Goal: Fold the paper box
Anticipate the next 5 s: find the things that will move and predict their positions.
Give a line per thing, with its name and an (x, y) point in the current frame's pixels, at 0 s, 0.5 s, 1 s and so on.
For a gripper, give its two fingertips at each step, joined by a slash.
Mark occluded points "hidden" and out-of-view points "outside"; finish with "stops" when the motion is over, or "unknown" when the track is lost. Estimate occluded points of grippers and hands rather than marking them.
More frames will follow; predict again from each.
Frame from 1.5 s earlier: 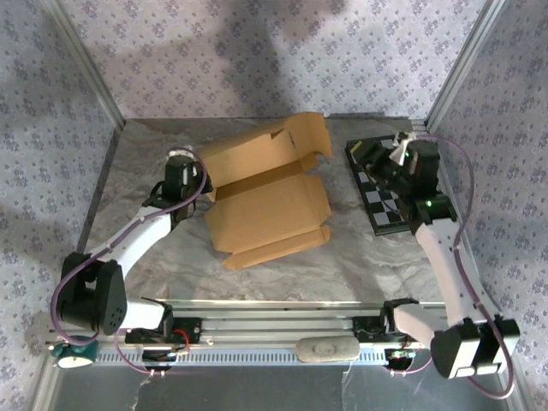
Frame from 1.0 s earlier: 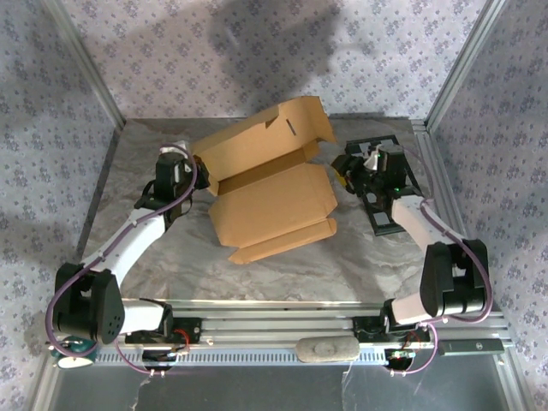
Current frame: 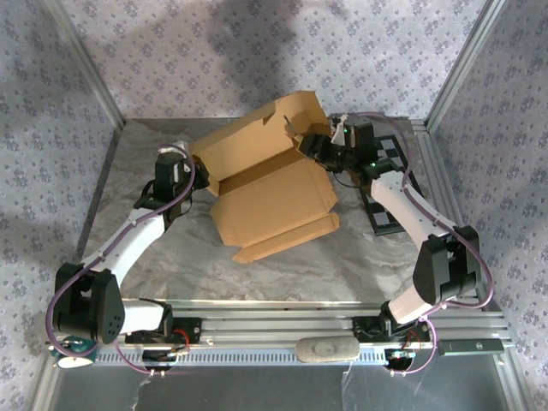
robot's right gripper: (300, 146)/(309, 153) (297, 155)/(302, 158) (299, 156)/(300, 157) (322, 139)/(337, 140) (318, 159)/(335, 146) (313, 146)/(327, 132) (328, 138)/(347, 122) (315, 134)/(322, 128) (310, 136)/(310, 135) (319, 137)/(320, 137) (310, 135)/(347, 129)

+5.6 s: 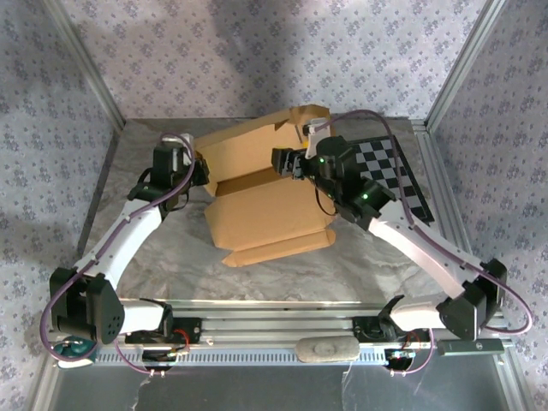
brown cardboard box: (265, 186) (265, 187) (265, 187) (265, 185) (265, 185) (265, 185) (266, 186) (266, 186) (265, 185) (263, 179) (260, 174)
robot's left gripper: (202, 165)/(203, 165) (202, 166)/(203, 166) (202, 166)/(203, 166) (202, 164)/(203, 164) (201, 163)/(202, 163) (201, 164)/(202, 164) (201, 163)/(202, 163) (203, 163)/(205, 163) (208, 147)/(209, 147) (208, 140)/(209, 140) (209, 140)/(210, 140)
robot's right gripper: (277, 149)/(303, 145) (276, 137)/(298, 136) (294, 134)/(304, 134) (275, 140)/(298, 137) (272, 133)/(293, 131) (283, 127)/(295, 127) (277, 138)/(298, 132) (359, 117)/(372, 117) (330, 140)/(340, 138) (319, 145)/(328, 140) (305, 149)/(314, 142)

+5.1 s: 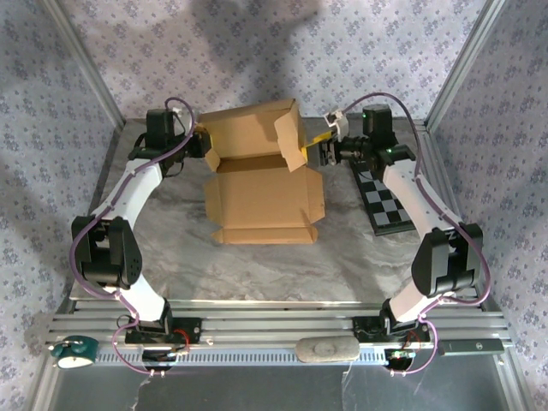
brown cardboard box: (259, 173) (261, 174) (262, 177) (262, 177) (263, 177) (265, 177) (266, 176) (269, 176) (271, 178) (274, 181) (275, 182)
robot's left gripper: (209, 140)/(210, 140) (211, 141)/(212, 141) (213, 143)/(214, 143) (213, 143)/(214, 143) (212, 144)/(214, 144) (212, 145)/(213, 145) (212, 145)/(213, 145) (211, 149)/(213, 149) (212, 153)/(214, 153) stops
robot's right gripper: (302, 150)/(312, 143) (298, 147)/(310, 136) (292, 144)/(304, 131) (289, 144)/(301, 132) (290, 142)/(301, 133) (295, 135)/(303, 130) (298, 129)/(302, 127) (300, 126)/(303, 125) (302, 124)/(305, 123) (302, 128)/(309, 124) (303, 127)/(315, 121)

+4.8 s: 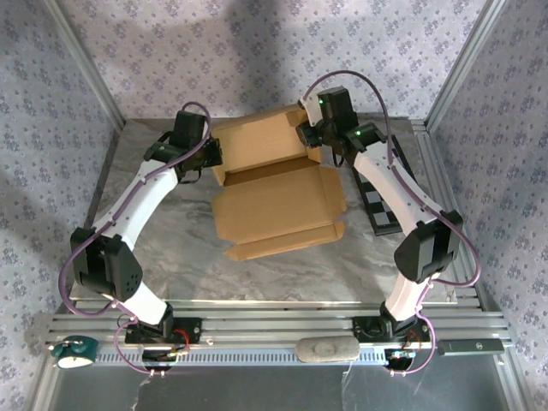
robot's right gripper: (302, 129)/(314, 124) (305, 128)/(317, 122) (308, 136)/(317, 131) (315, 130)/(316, 130) (317, 126)/(317, 126) (316, 125)/(317, 124) (312, 129)/(318, 125) (310, 131)/(325, 123) (315, 135)/(329, 129) (316, 145)/(324, 142) (318, 144)/(318, 144)

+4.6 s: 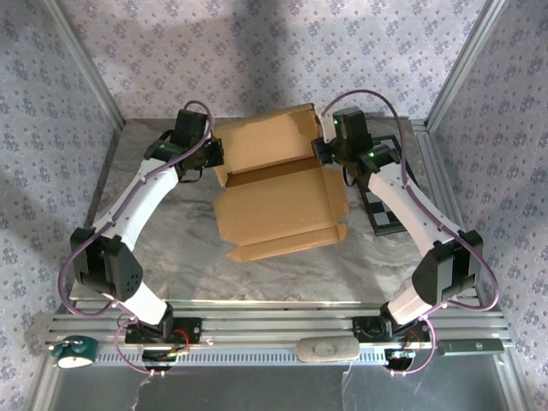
brown cardboard box: (277, 182) (273, 187) (269, 193) (265, 199) (255, 216) (247, 217) (242, 213) (247, 213) stops
robot's left gripper: (217, 154)/(218, 154) (217, 155)/(218, 155) (217, 154)/(218, 154) (214, 164)/(215, 164) (215, 183)/(216, 183) (211, 176)/(224, 179) (217, 167)/(229, 169) (231, 164)/(241, 166) (237, 166)/(251, 169) (236, 121)/(253, 122) (221, 154)/(239, 154)
robot's right gripper: (316, 144)/(323, 142) (318, 143)/(318, 143) (313, 142)/(325, 138) (331, 138)/(352, 135) (324, 170)/(343, 166) (306, 174)/(322, 166) (295, 168)/(309, 159) (296, 173)/(311, 164) (291, 177)/(305, 169) (287, 185)/(298, 180) (285, 185)/(292, 183)

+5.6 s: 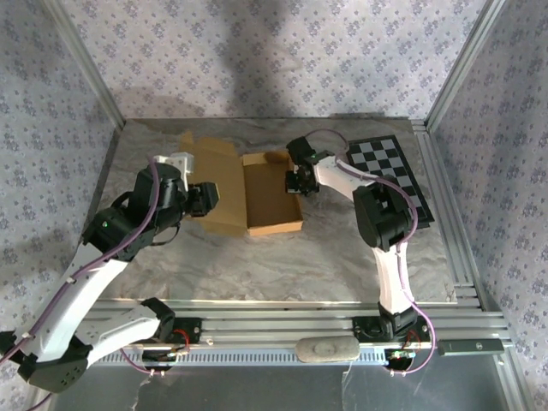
brown cardboard box: (243, 188) (268, 170) (276, 170) (278, 170) (281, 169) (281, 168) (275, 176) (271, 185) (269, 185) (263, 185) (257, 186)
robot's left gripper: (198, 190)/(214, 189) (198, 216)/(216, 212) (209, 195)/(227, 190) (214, 181)/(233, 177) (228, 178)/(237, 177) (235, 171)/(235, 171) (224, 172)/(224, 172) (224, 167)/(224, 167) (223, 166)/(223, 166) (218, 166)/(218, 166) (216, 168)/(216, 168)
robot's right gripper: (295, 190)/(295, 190) (311, 209)/(311, 209) (315, 217)/(315, 217) (314, 217)/(314, 217) (314, 216)/(314, 216) (310, 216)/(310, 216) (304, 184)/(324, 196) (317, 166)/(337, 166) (317, 167)/(334, 164) (314, 168)/(320, 167) (305, 169)/(305, 169)

